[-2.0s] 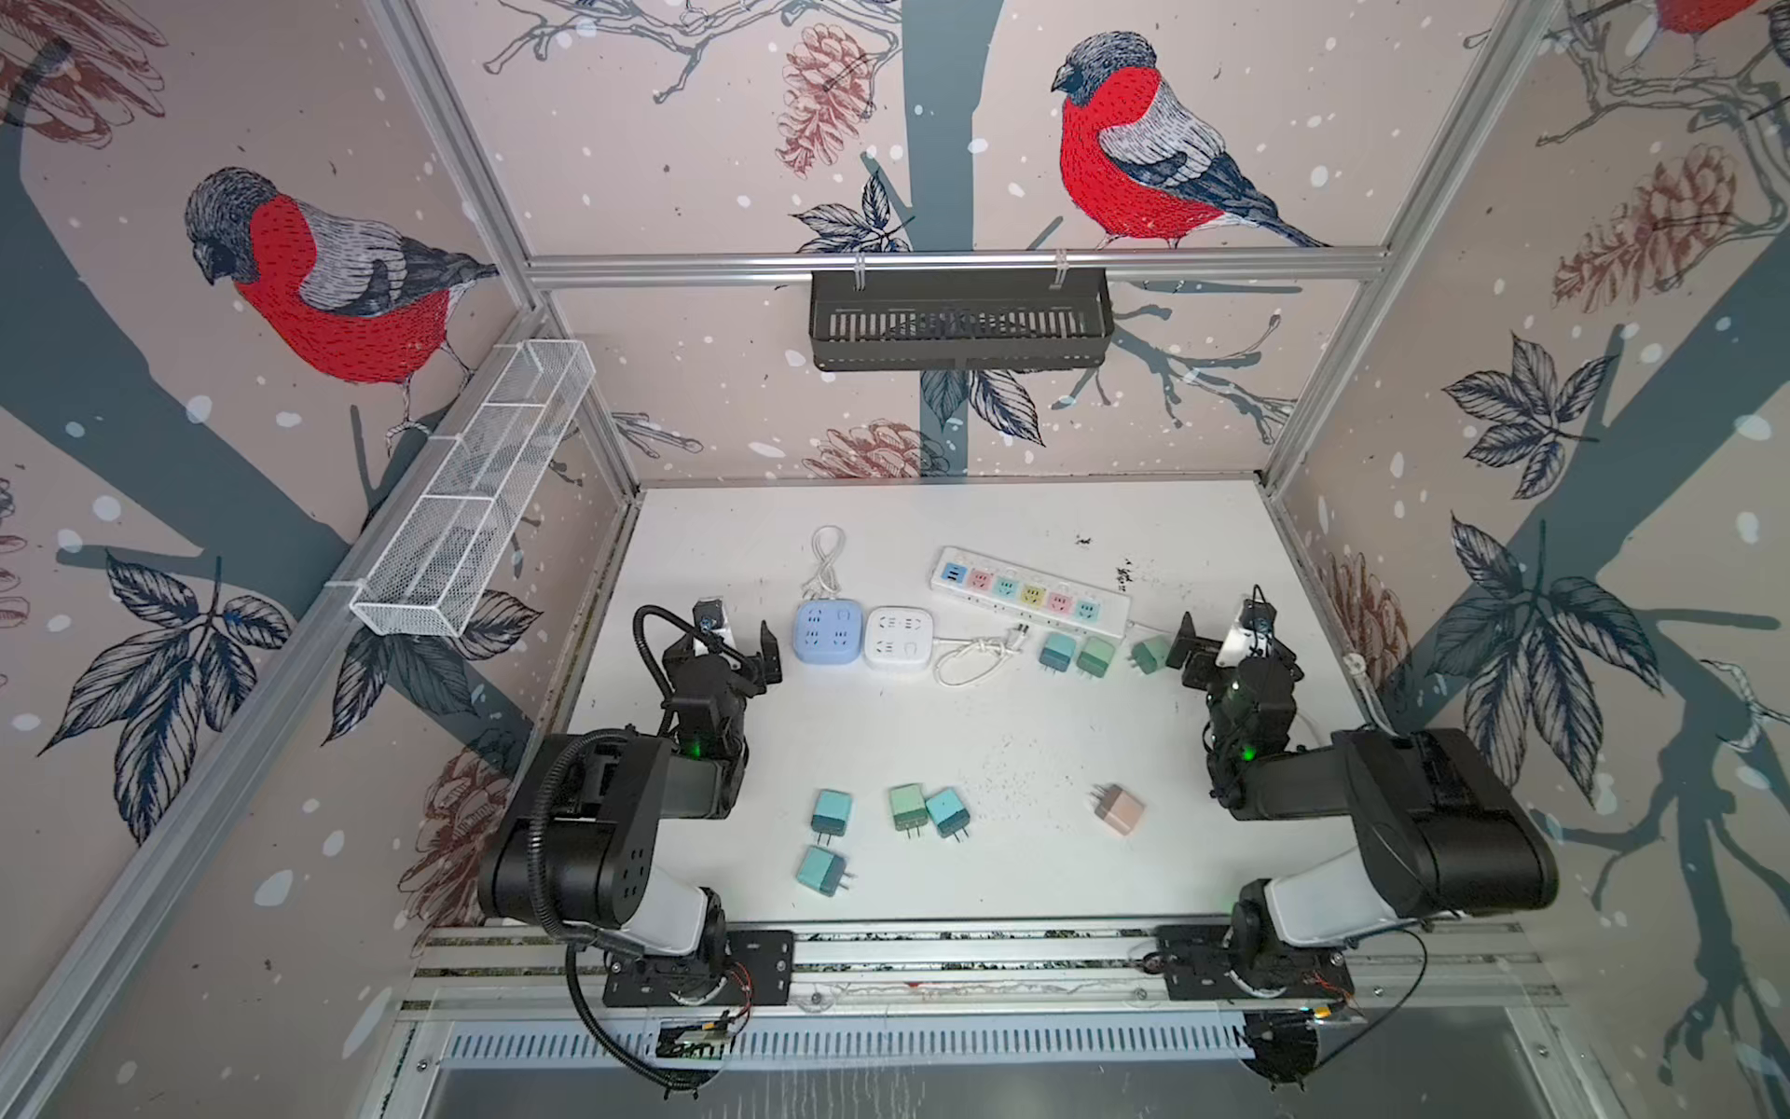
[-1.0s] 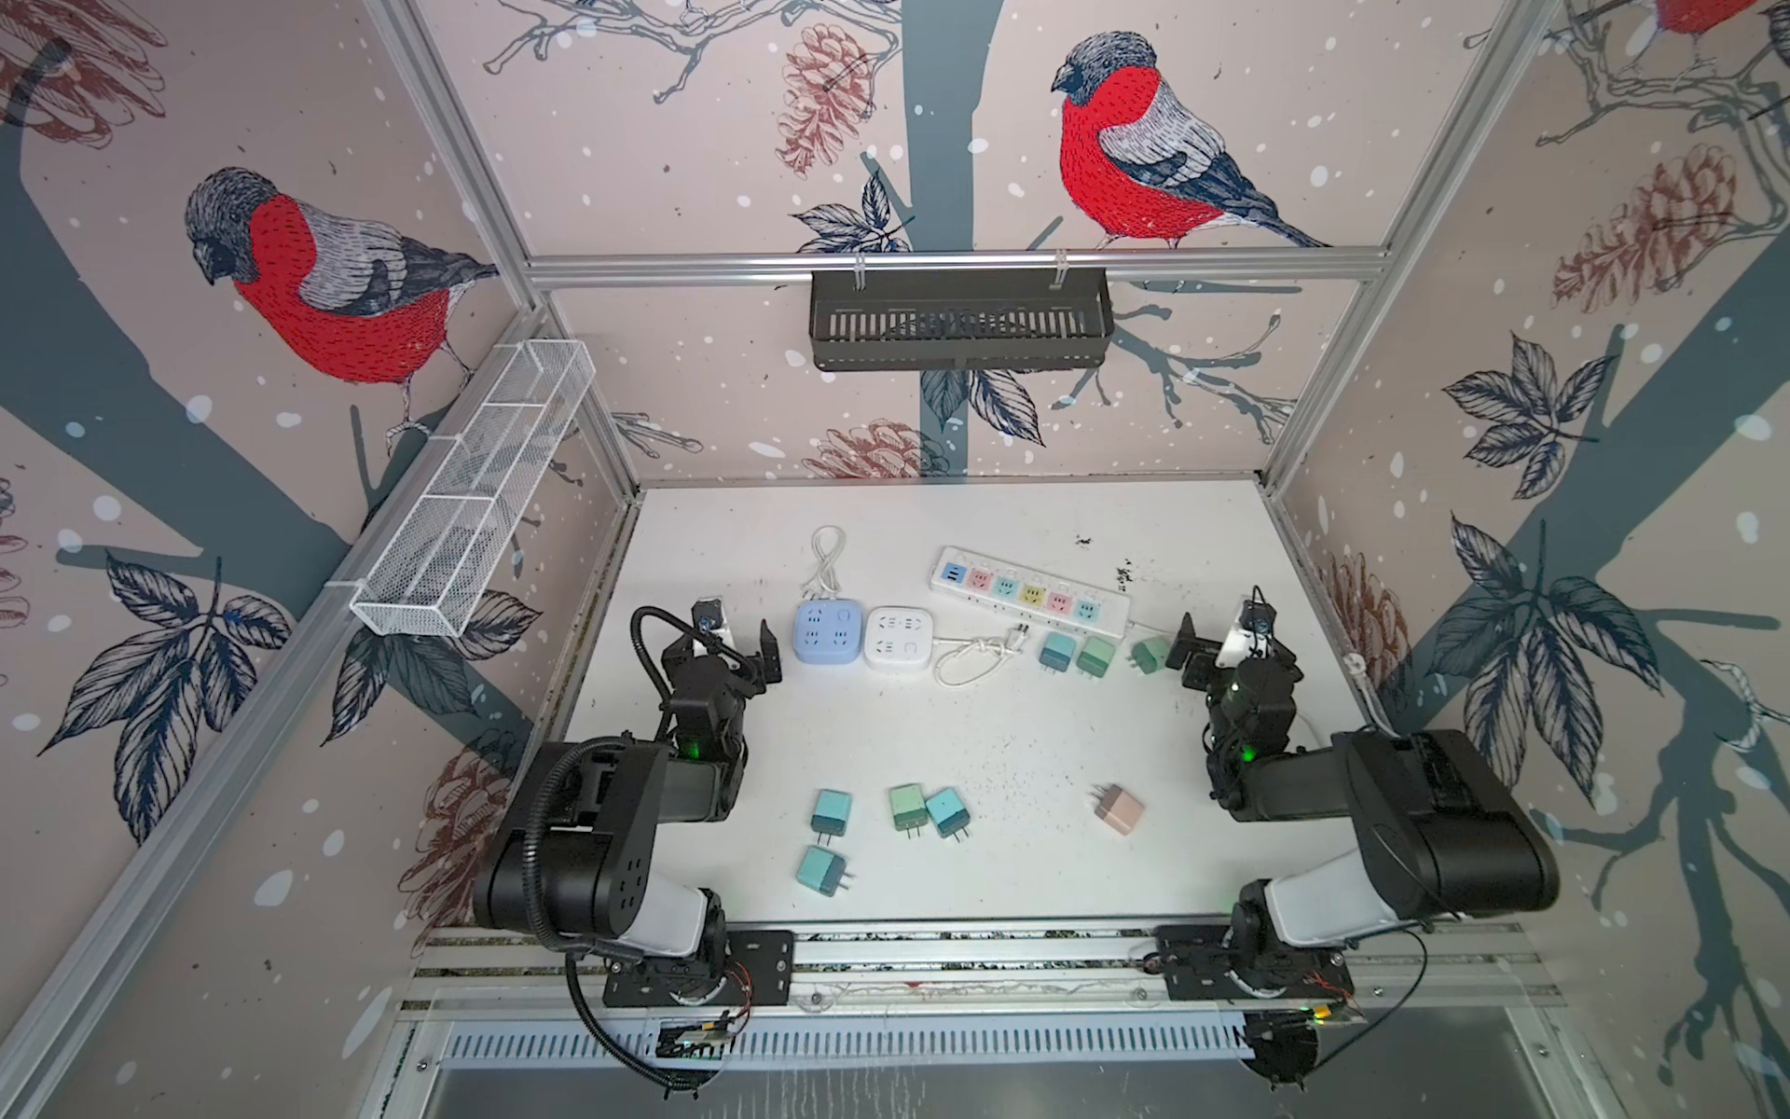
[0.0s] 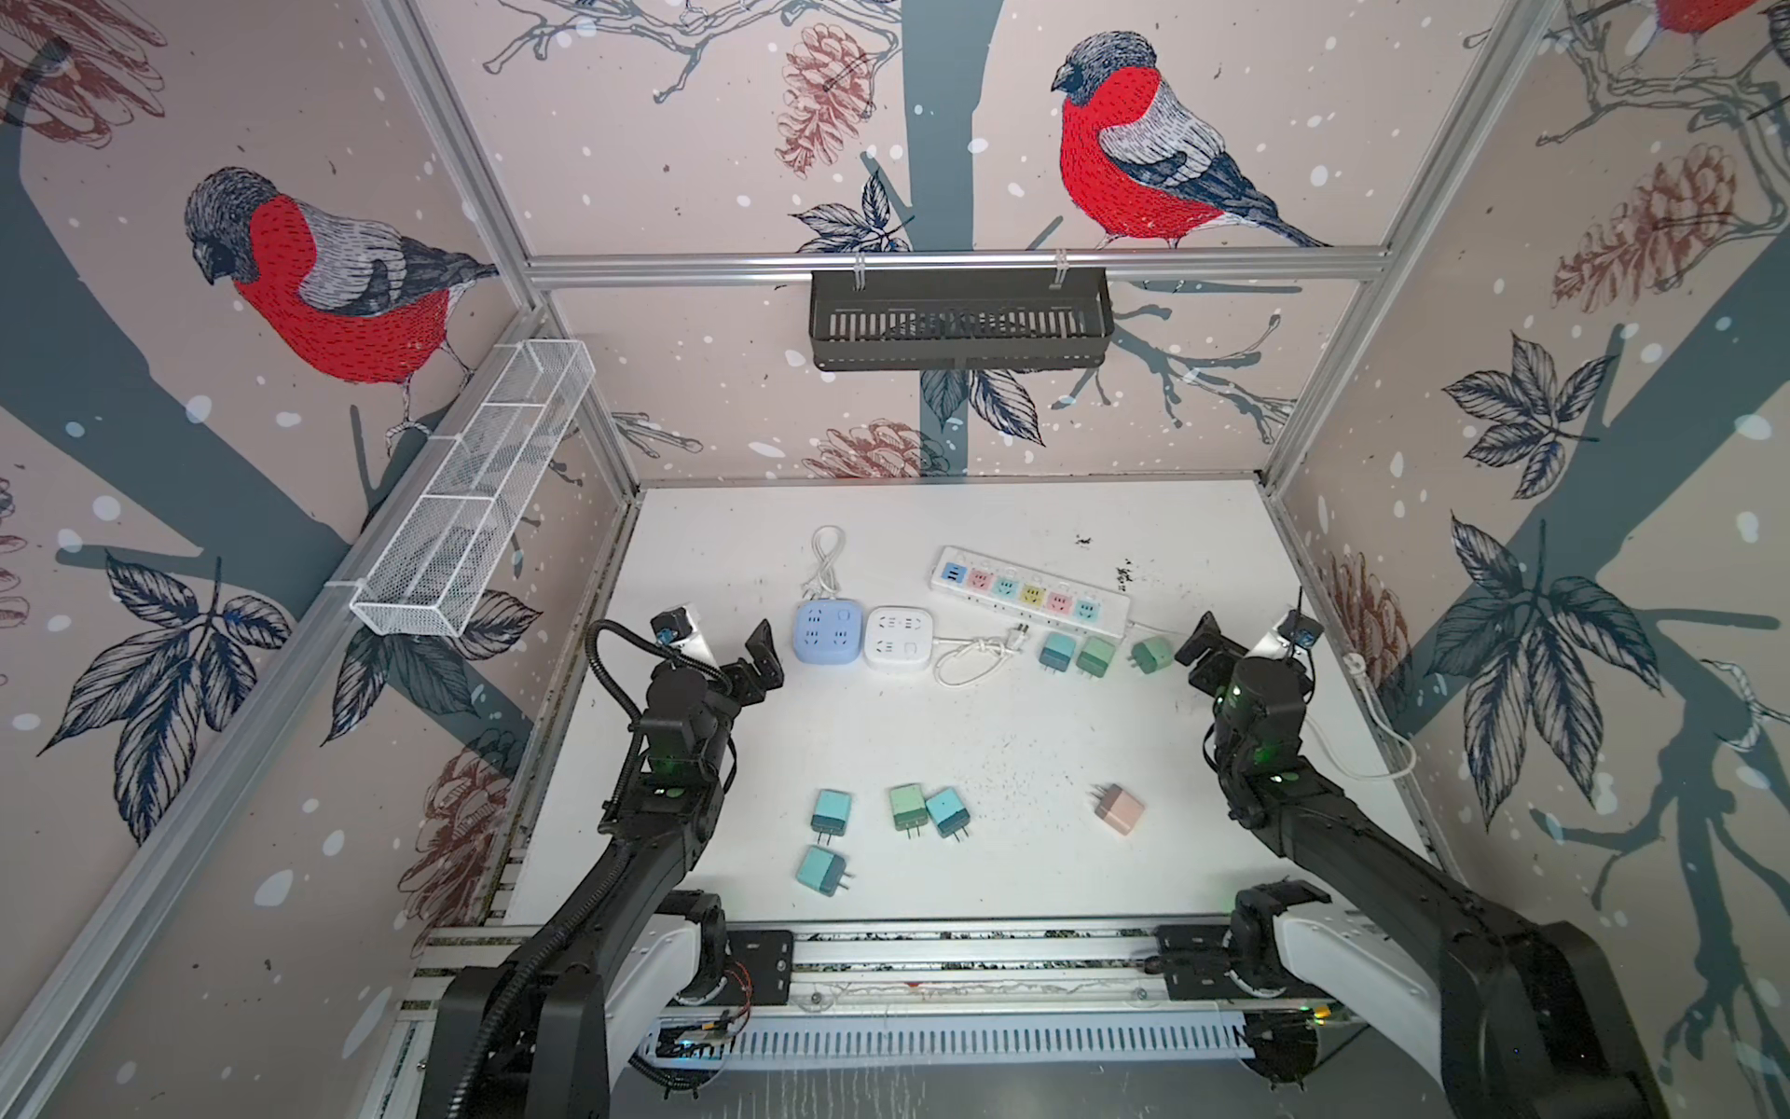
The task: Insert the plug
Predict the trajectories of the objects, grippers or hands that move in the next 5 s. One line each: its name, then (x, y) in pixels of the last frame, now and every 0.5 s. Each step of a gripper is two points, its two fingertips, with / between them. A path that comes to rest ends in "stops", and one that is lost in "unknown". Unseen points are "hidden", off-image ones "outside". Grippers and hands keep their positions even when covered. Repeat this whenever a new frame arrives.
white square power socket: (898, 638) (898, 638) (898, 638) (898, 638) (898, 638) (898, 642) hidden hidden hidden (982, 722) (982, 722)
robot's left gripper: (697, 642)/(764, 624) (654, 688)/(713, 649) (658, 680)/(715, 638) (663, 679)/(720, 639) (663, 680)/(720, 640) (663, 680)/(720, 640) (664, 680)/(720, 639) (664, 680)/(720, 638) (664, 680)/(720, 639) (674, 678)/(731, 641) (686, 668)/(743, 635)
robot's right gripper: (1207, 616)/(1275, 653) (1200, 618)/(1255, 645) (1062, 594)/(1100, 604) (949, 567)/(980, 569) (893, 571)/(921, 569) (888, 595)/(915, 590) (875, 628)/(901, 619) (874, 698)/(901, 679) (896, 720)/(923, 700) (914, 746)/(948, 727) (941, 780)/(977, 764)

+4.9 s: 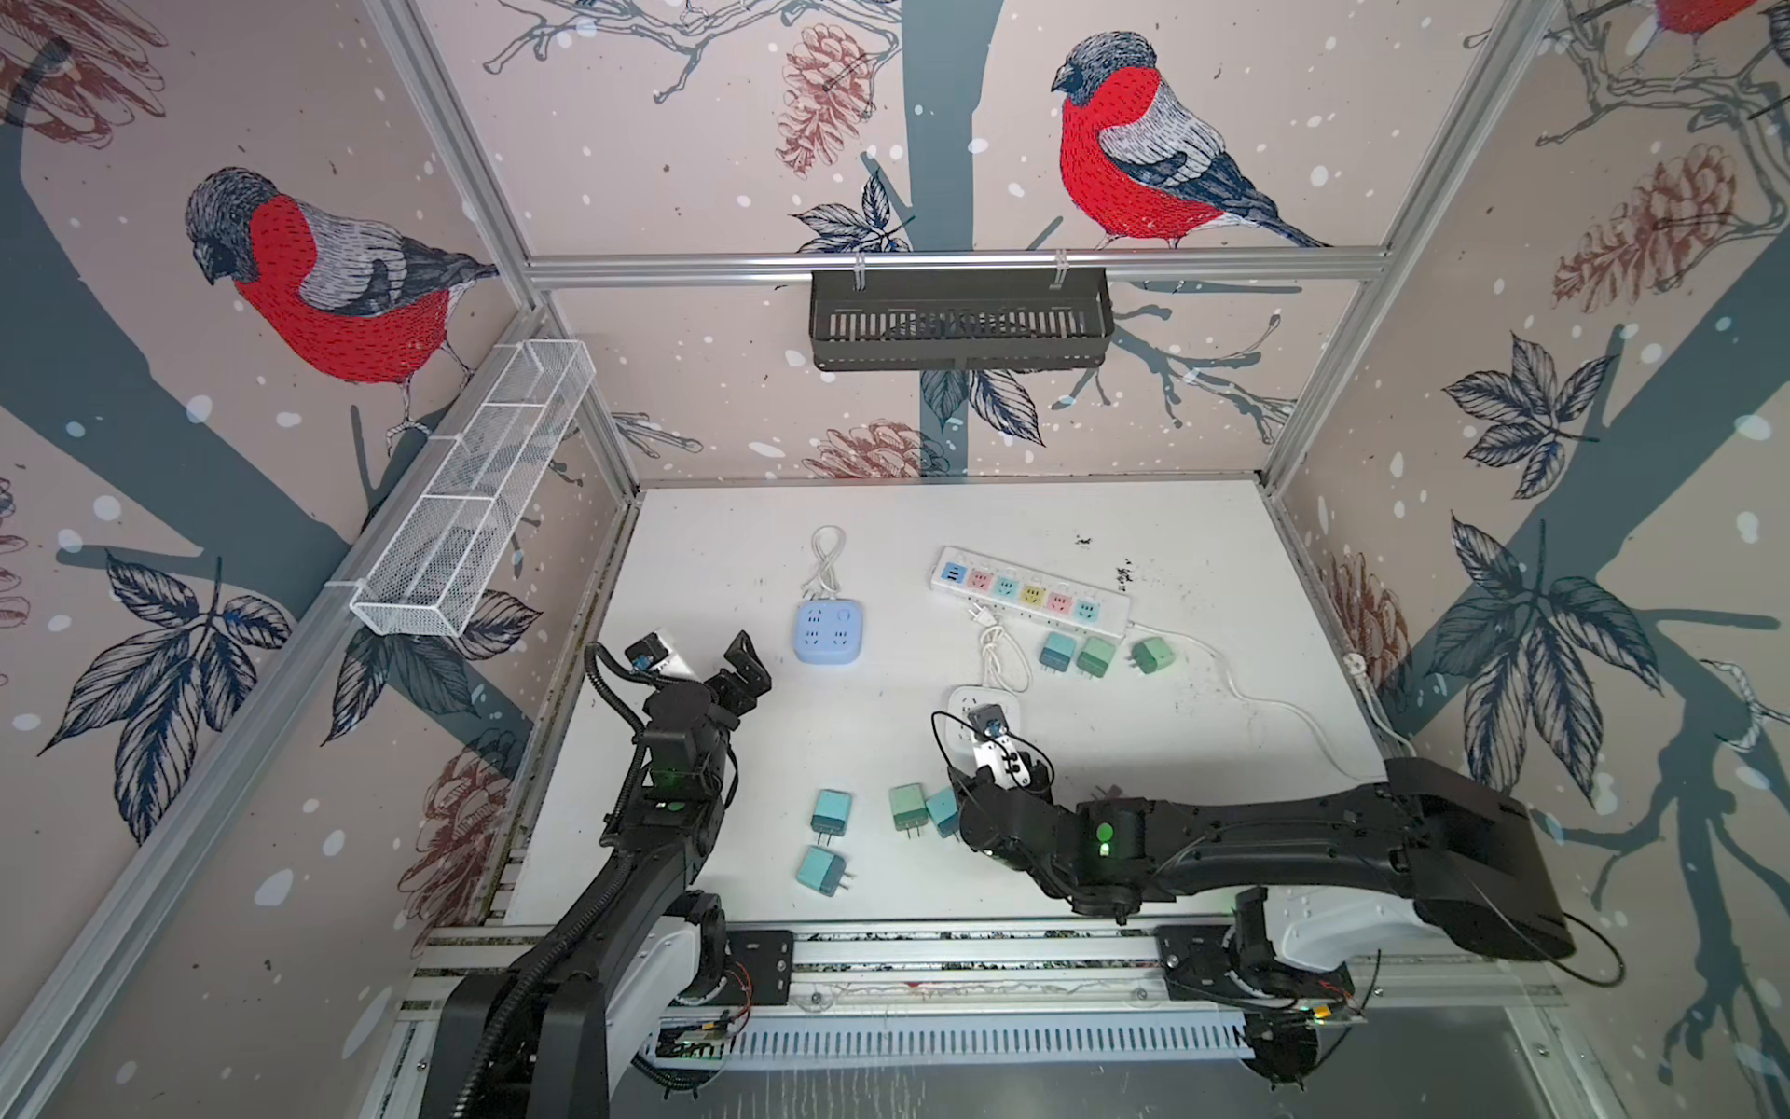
teal plug adapter: (948, 811) hidden (943, 806) hidden hidden (965, 708) (987, 660) (984, 671) (973, 713) stops
robot's left gripper: (685, 669)/(742, 636) (686, 668)/(744, 634) (686, 668)/(744, 634) (686, 668)/(744, 635) (684, 668)/(742, 634) (708, 624)/(761, 597) (763, 594)/(815, 594) (849, 634)/(894, 661) (933, 654)/(974, 690) (941, 667)/(981, 701) (963, 693)/(994, 727)
robot's right gripper: (949, 771)/(986, 755) (928, 803)/(962, 785) (933, 815)/(967, 796) (927, 830)/(959, 810) (932, 823)/(960, 807) (949, 724)/(978, 703) (983, 630)/(1010, 606) (965, 670)/(987, 643) (955, 721)/(977, 693) (969, 729)/(991, 700) (973, 734)/(995, 704)

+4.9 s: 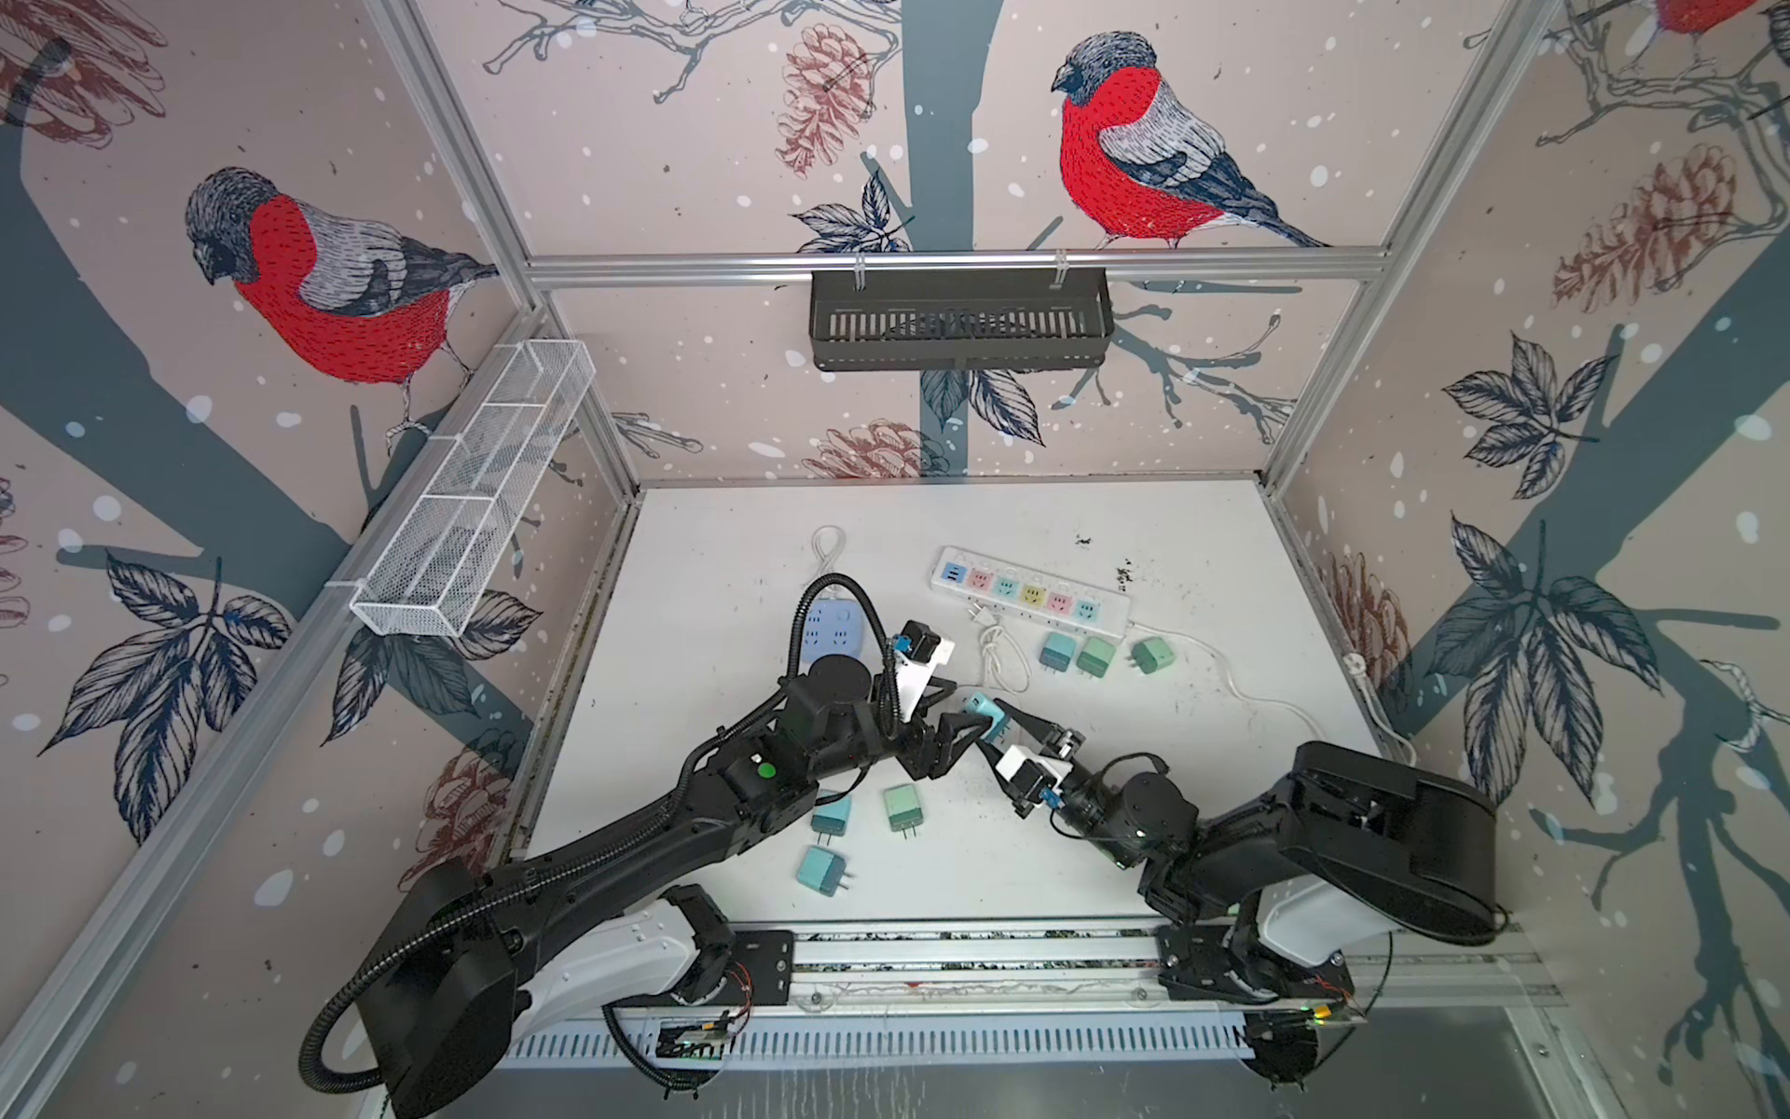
robot's left gripper: (957, 688)/(991, 722) (978, 702)/(1003, 731) (993, 707)/(1007, 721) (968, 671)/(983, 687) (959, 718)/(966, 741) (1001, 709)/(1005, 732) (1016, 709)/(1019, 730) (1001, 710)/(1003, 731) (1008, 717)/(1009, 738) (1023, 710)/(1024, 730) (1023, 713)/(1024, 733)
robot's right gripper: (972, 733)/(994, 704) (976, 737)/(997, 707) (981, 734)/(1003, 705) (1005, 714)/(1068, 660) (1095, 623)/(1166, 614) (1123, 628)/(1192, 636) (1138, 634)/(1202, 647) stops

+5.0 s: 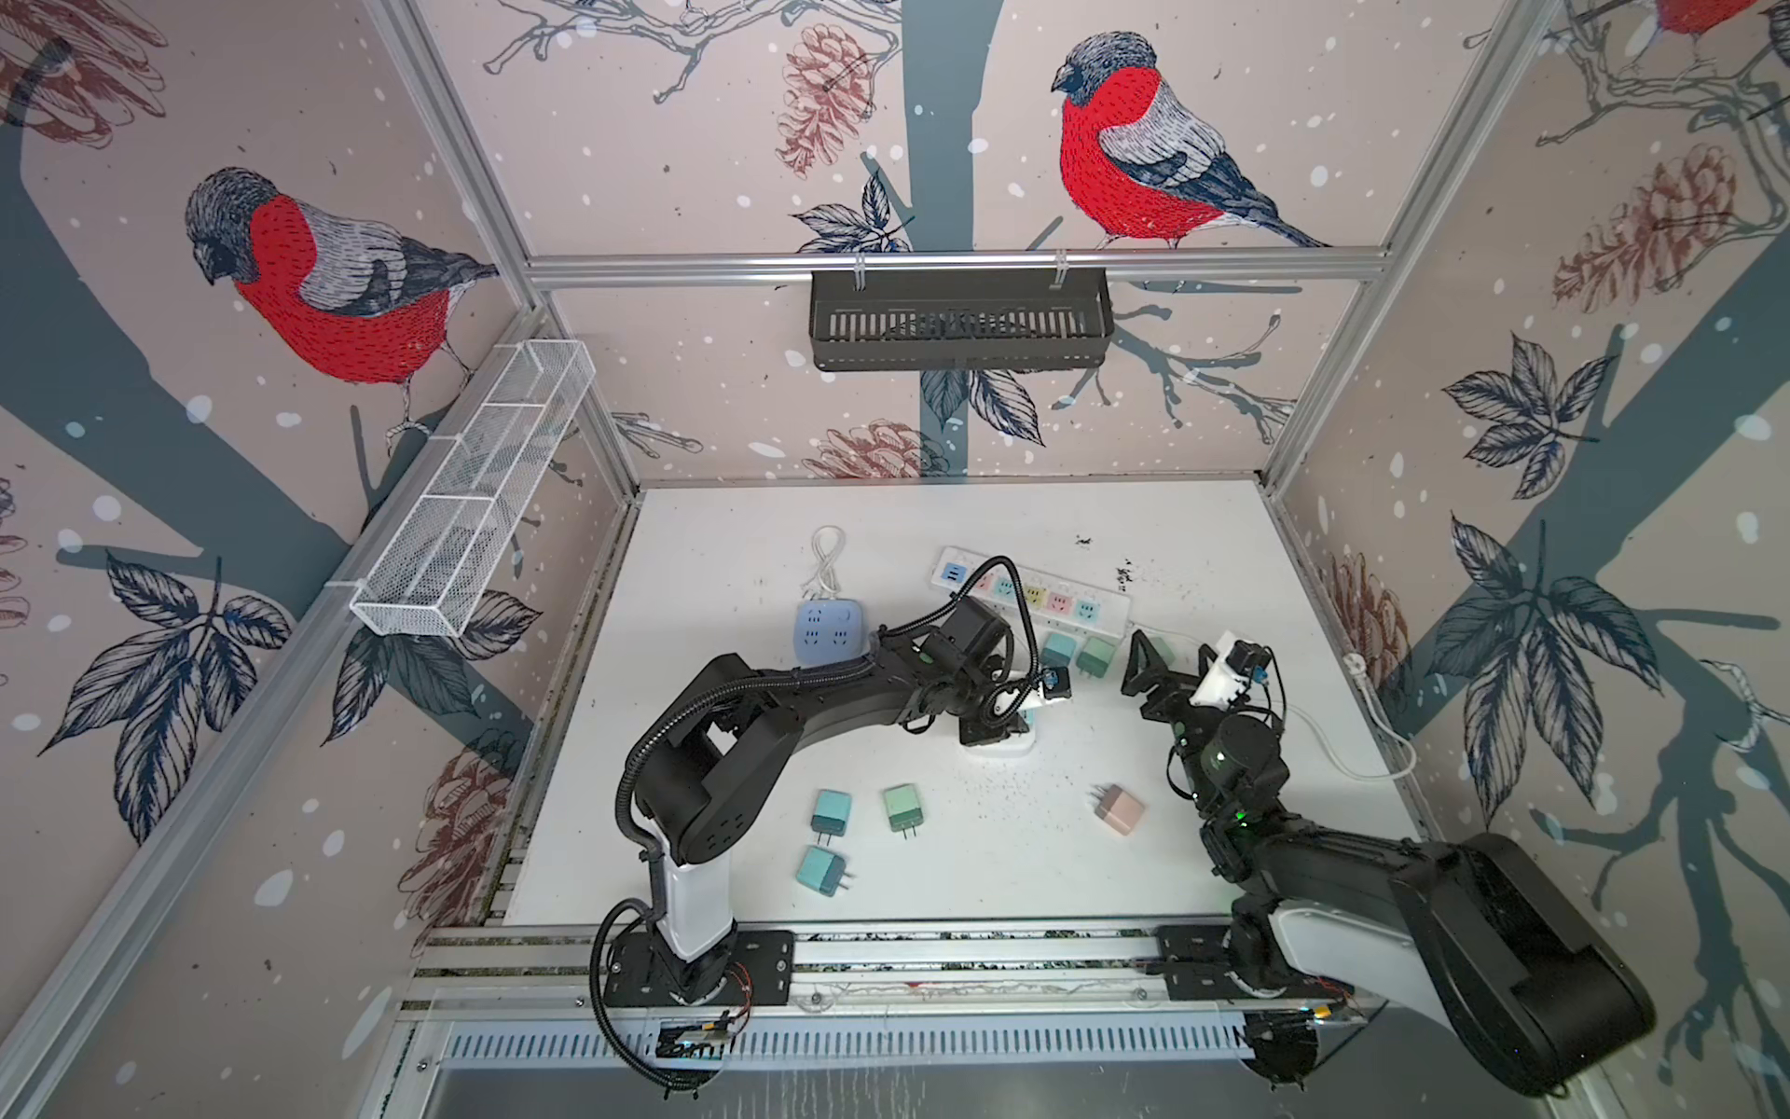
pink plug adapter: (1119, 808) (1119, 808) (1119, 808) (1119, 808) (1119, 808) hidden hidden hidden hidden hidden (1105, 758)
robot's left gripper: (1023, 713)/(1024, 733) (1009, 666)/(1021, 741) (830, 631)/(895, 675) (746, 651)/(814, 645) stops
robot's right gripper: (1138, 634)/(1200, 647) (1143, 639)/(1204, 652) (1139, 631)/(1195, 642) (1115, 680)/(1167, 690) (1082, 733)/(1137, 742) (1085, 763)/(1125, 770) (1091, 797)/(1093, 797) (1100, 824)/(1104, 824) (1124, 817)/(1127, 817) (1146, 794)/(1148, 795) (1130, 758)/(1135, 760)

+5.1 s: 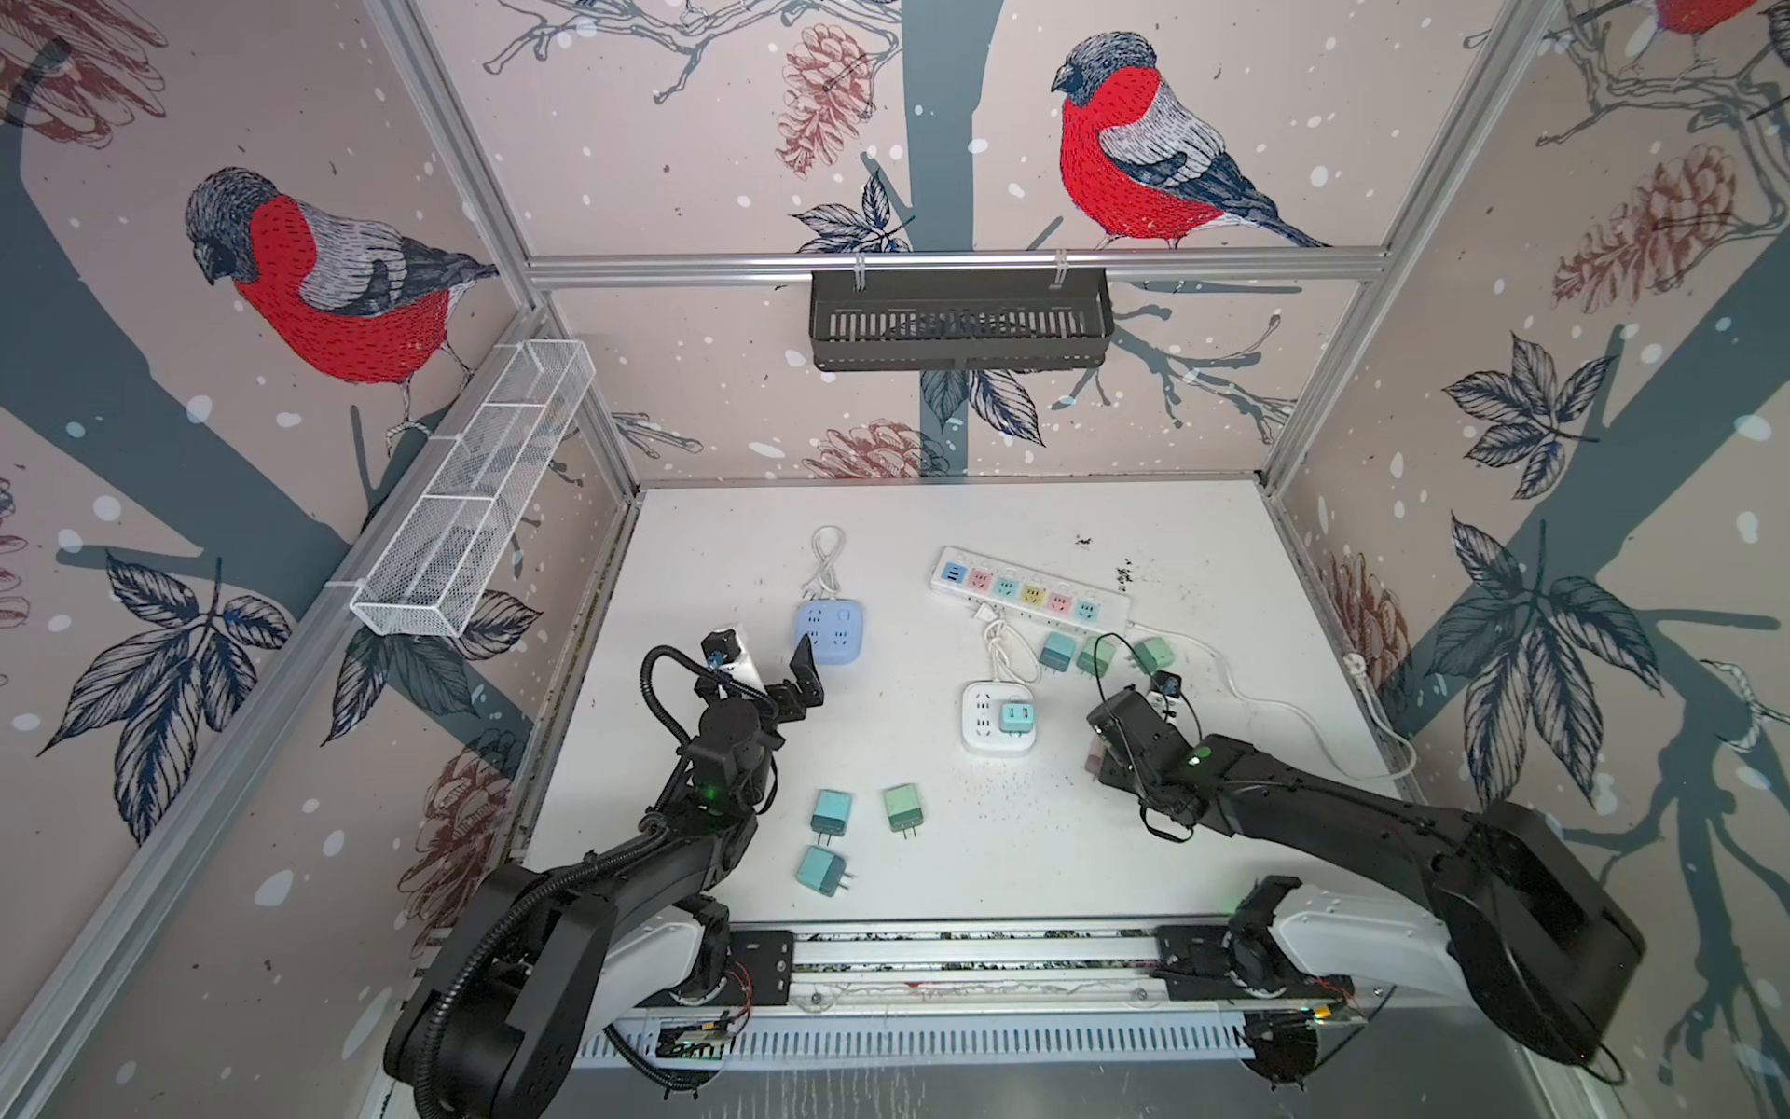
pink plug adapter: (1105, 758) hidden hidden hidden hidden hidden hidden (1062, 603) (1058, 601) (1078, 630) (1061, 646)
robot's left gripper: (737, 650)/(805, 638) (737, 650)/(805, 638) (737, 650)/(805, 638) (737, 650)/(805, 638) (737, 649)/(805, 638) (737, 650)/(804, 638) (740, 647)/(806, 634) (774, 547)/(829, 547) (843, 504)/(891, 525) (923, 546)/(958, 580) (939, 568)/(969, 605)
robot's right gripper: (1125, 754)/(1135, 757) (1091, 728)/(1136, 740) (1068, 745)/(1117, 750) (1067, 748)/(1105, 752) (1067, 748)/(1099, 750) (1072, 673)/(1104, 678) (1008, 573)/(1042, 561) (1041, 604)/(1074, 587) (1035, 603)/(1069, 586) (1056, 634)/(1090, 618) (1038, 651)/(1069, 632)

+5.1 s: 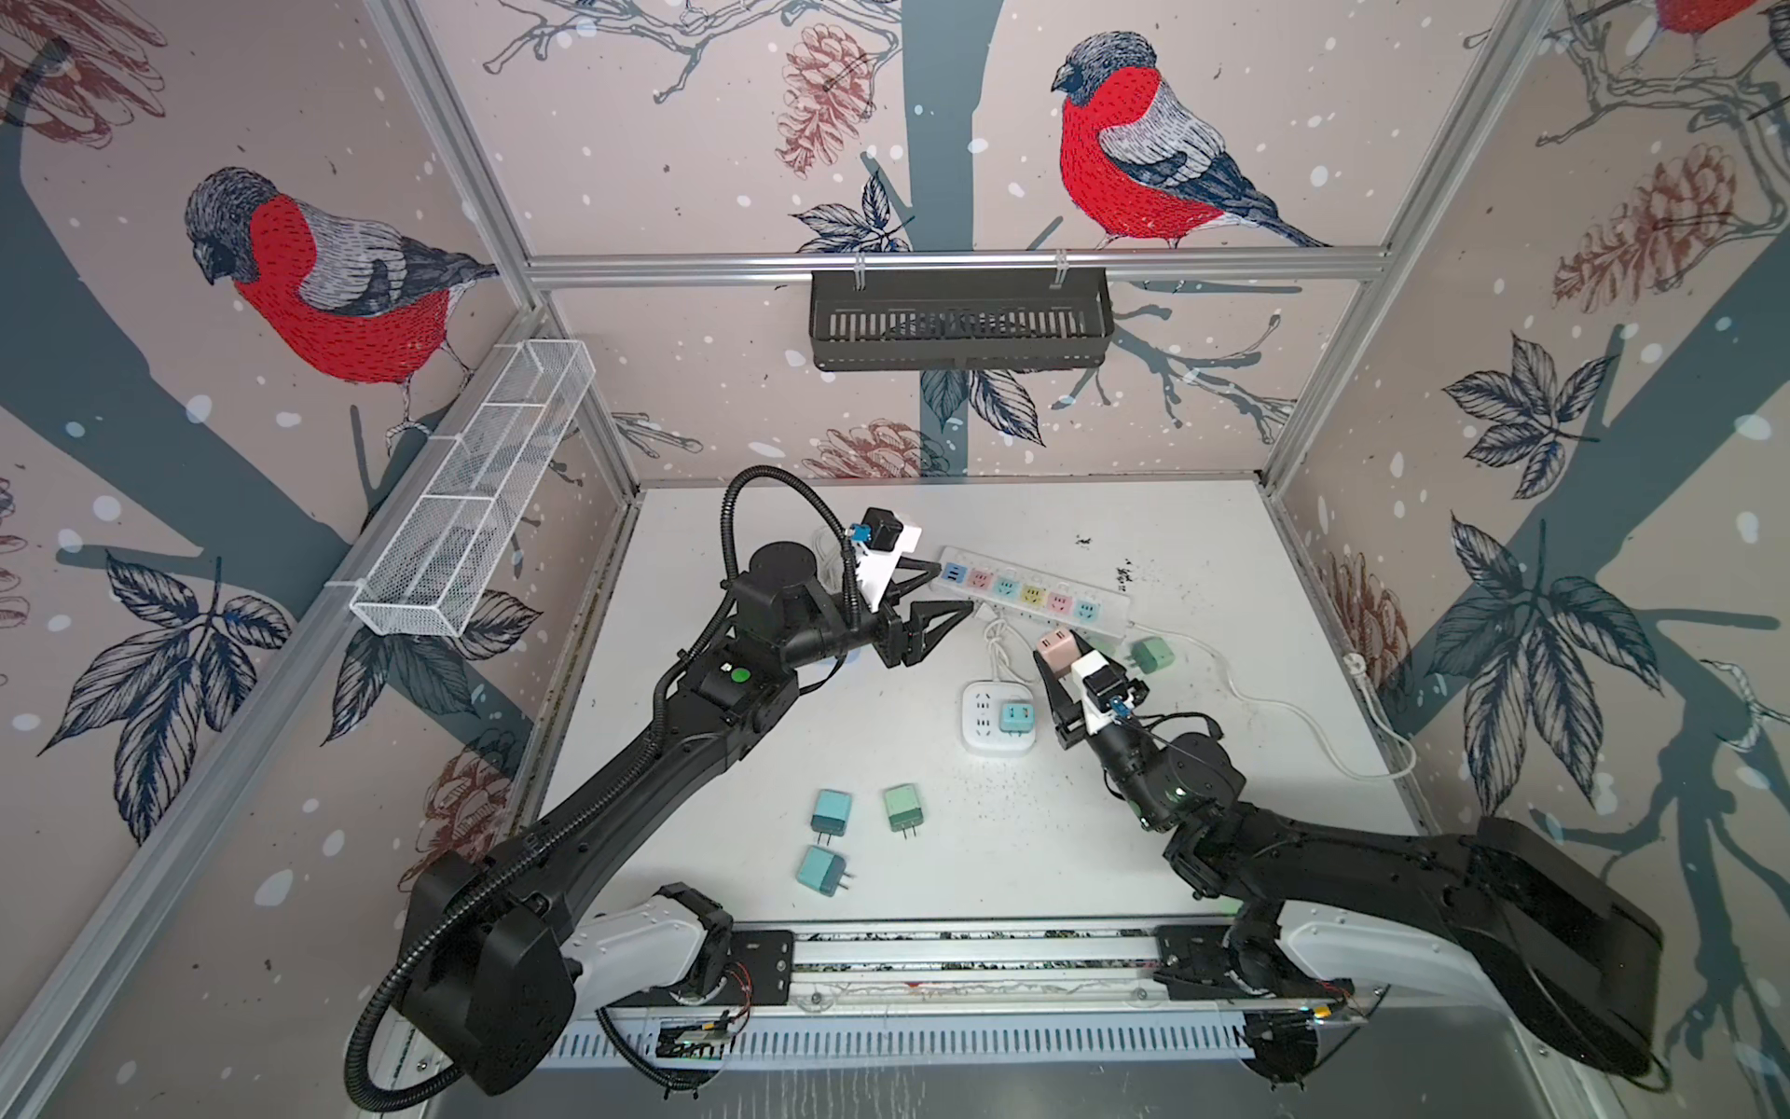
pink plug adapter: (1057, 649) (1053, 665) (1049, 673) (1050, 674) (1032, 669) (989, 662) (959, 666) hidden hidden hidden hidden
robot's left gripper: (941, 569)/(972, 606) (978, 597)/(1005, 634) (1033, 635)/(1053, 673) (1049, 654)/(1063, 683) (1059, 658)/(1067, 676) (988, 647)/(995, 667) (968, 652)/(973, 672) (983, 683)/(986, 703) (981, 697)/(983, 718) stops
robot's right gripper: (1035, 654)/(1067, 635) (1031, 671)/(1061, 649) (1028, 677)/(1058, 654) (1025, 678)/(1056, 657) (1030, 680)/(1070, 655) (1042, 677)/(1095, 646) (1100, 652)/(1156, 634) (1152, 628)/(1211, 628) stops

